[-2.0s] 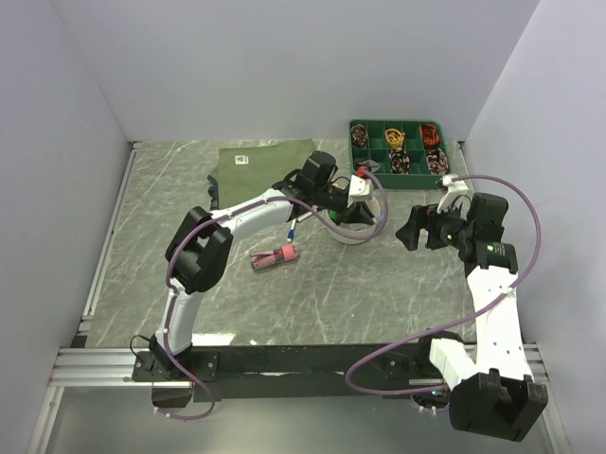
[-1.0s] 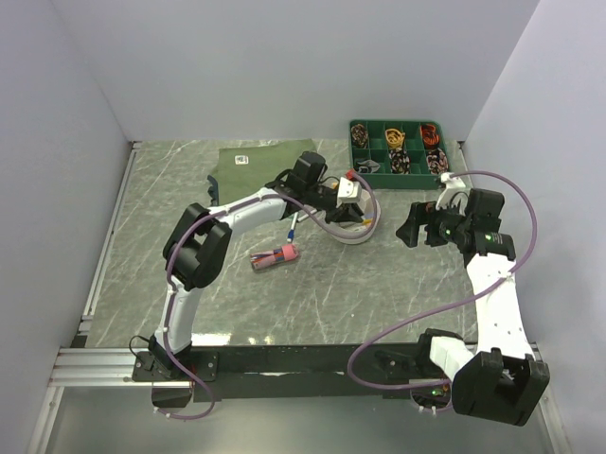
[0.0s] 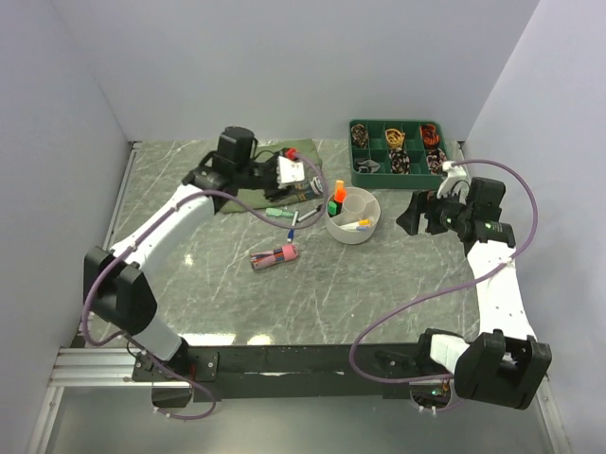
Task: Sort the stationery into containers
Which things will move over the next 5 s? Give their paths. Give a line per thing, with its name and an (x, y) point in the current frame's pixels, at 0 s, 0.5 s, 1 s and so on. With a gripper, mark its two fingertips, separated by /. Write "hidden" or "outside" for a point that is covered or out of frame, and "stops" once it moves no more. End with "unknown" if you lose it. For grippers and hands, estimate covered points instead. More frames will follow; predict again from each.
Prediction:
white marker with dark blue cap: (293, 227) (293, 227) hidden hidden hidden hidden hidden hidden hidden (359, 171) (376, 190)
robot's left gripper: (301, 172)/(303, 191) (278, 206)/(269, 218) (292, 224)/(281, 235) (298, 227)/(287, 236) (294, 235)/(286, 240) (289, 245)/(286, 247) (292, 242)/(289, 244) (305, 229)/(302, 231) (310, 218)/(308, 221) (345, 180)/(346, 183) (385, 182)/(385, 184)

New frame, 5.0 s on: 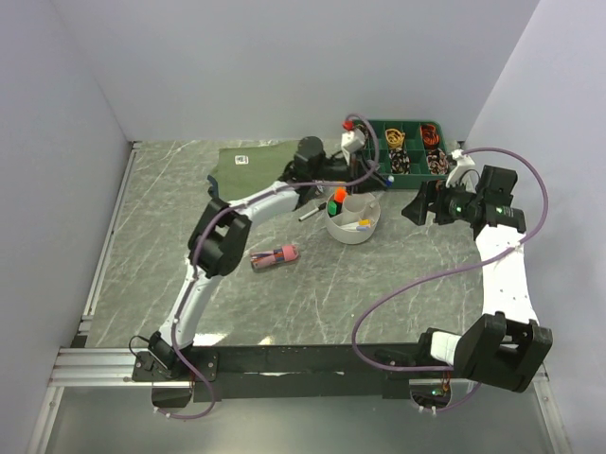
white marker with dark blue cap: (379, 192) (383, 196) (369, 218) (369, 219) stops
white marker with black cap: (312, 213) (312, 213) (312, 213) (312, 213) (312, 213) (312, 213) (312, 213) (312, 213) (305, 213) (329, 162) (370, 201)
robot's left gripper: (387, 185)/(387, 187) (394, 189)/(394, 191) (386, 197)/(387, 205) (354, 157)/(360, 169) (315, 180)/(324, 187) (310, 188)/(320, 196) (311, 202)/(318, 208) (314, 205)/(321, 212) (313, 208)/(313, 208) (324, 161)/(324, 161) (371, 202)/(371, 202)

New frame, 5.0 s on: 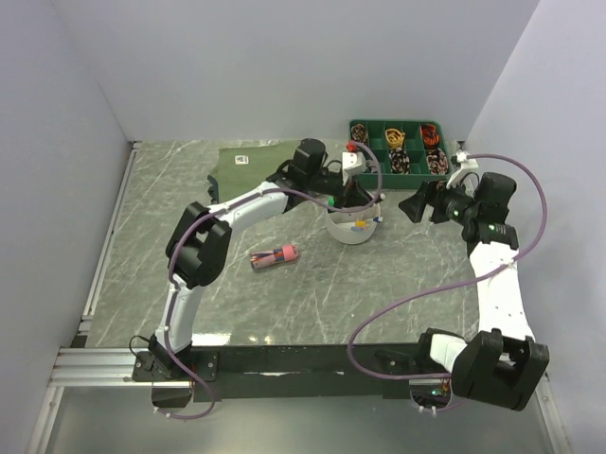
mint green highlighter: hidden hidden hidden hidden (276, 211) (276, 211) (276, 211) hidden (277, 214) hidden (360, 156)
robot's left gripper: (372, 203)/(372, 203) (382, 204)/(382, 204) (386, 208)/(386, 208) (367, 205)/(368, 211) (334, 164)/(336, 177) (287, 200)/(293, 211) (277, 204)/(282, 214) (271, 208)/(276, 218) (273, 215)/(274, 217) (294, 191)/(296, 195) (345, 160)/(346, 164)
robot's right gripper: (400, 203)/(426, 199) (400, 206)/(425, 202) (400, 218)/(426, 214) (403, 222)/(429, 221) (405, 217)/(431, 215) stops

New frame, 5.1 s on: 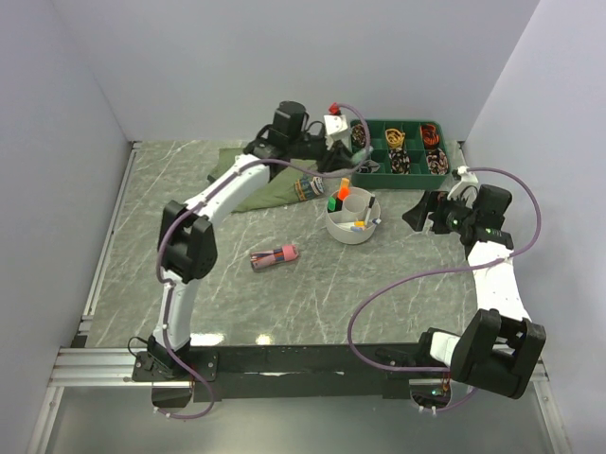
mint green highlighter: (360, 156) (376, 174) (375, 175) (370, 178) (367, 182) hidden hidden hidden hidden hidden hidden
robot's left gripper: (354, 160)/(355, 165) (371, 180)/(371, 184) (370, 179)/(370, 183) (365, 182)/(366, 185) (363, 183)/(364, 192) (359, 174)/(362, 187) (320, 163)/(329, 175) (241, 178)/(255, 182) (220, 180)/(236, 183) stops
robot's right gripper: (404, 215)/(429, 215) (405, 215)/(430, 215) (404, 217)/(429, 217) (405, 217)/(429, 218) (405, 217)/(429, 218) (404, 217)/(429, 218) (387, 210)/(410, 209) (373, 194)/(397, 192) (366, 198)/(382, 195) (368, 206)/(380, 203) (371, 204)/(377, 203)

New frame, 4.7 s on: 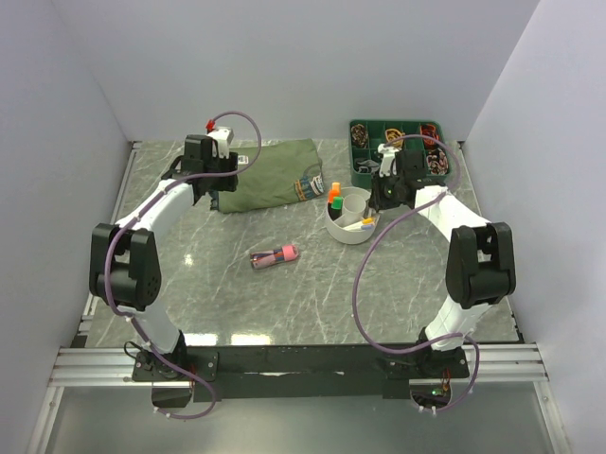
white round divided organizer: (353, 216) (354, 218) (374, 226) (394, 234) (391, 234) stops
white marker with dark blue cap: (361, 226) (363, 228) (382, 238) (400, 247) (395, 249) stops
white marker with black cap: (368, 209) (369, 213) (390, 223) (411, 233) (407, 234) stops
pink-capped pencil tube: (274, 256) (274, 256) (274, 256) (274, 256) (274, 256) (274, 256) (274, 257) (275, 259) (323, 219) (364, 196) (385, 202)
white pen with light blue cap: (359, 228) (359, 230) (378, 239) (397, 248) (393, 248) stops
robot's left gripper: (221, 179)/(237, 181) (223, 180)/(239, 182) (226, 179)/(245, 182) (237, 182)/(254, 186) (254, 204)/(266, 217) (289, 238)/(293, 258) (284, 246)/(289, 267) (284, 254)/(288, 266) (330, 190)/(333, 204) (380, 181)/(380, 195) (398, 191)/(396, 204)
robot's right gripper: (371, 205)/(377, 204) (373, 206)/(378, 205) (385, 225)/(390, 224) (419, 228)/(424, 228) (406, 224)/(429, 223) (401, 221)/(424, 219) (400, 212)/(424, 209) (402, 203)/(426, 200) (422, 202)/(448, 205) (423, 207)/(448, 211) (423, 213)/(449, 218)

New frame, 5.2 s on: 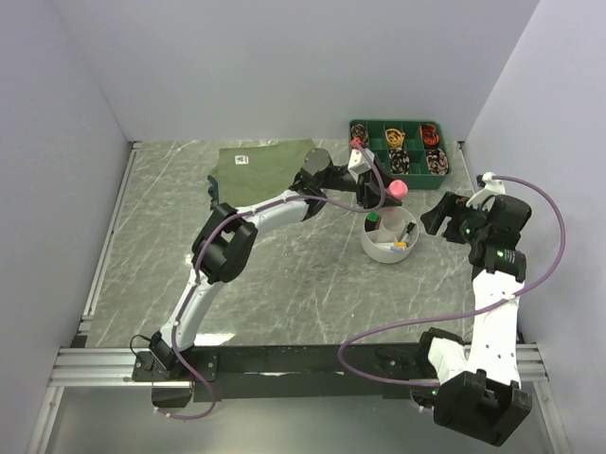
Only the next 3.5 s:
pink-capped pencil tube: (391, 203) (398, 214) (394, 223) stops
robot's left gripper: (404, 190)/(402, 203) (410, 202)/(408, 215) (407, 208)/(404, 222) (387, 162)/(384, 193) (267, 108)/(293, 133) (164, 147)/(195, 148) (167, 144)/(196, 148) (184, 134)/(212, 143)
robot's right gripper: (423, 216)/(449, 222) (423, 219)/(448, 225) (422, 221)/(448, 227) (423, 215)/(448, 222) (426, 199)/(454, 206) (466, 164)/(493, 178) (445, 163)/(478, 169) (426, 161)/(458, 168)

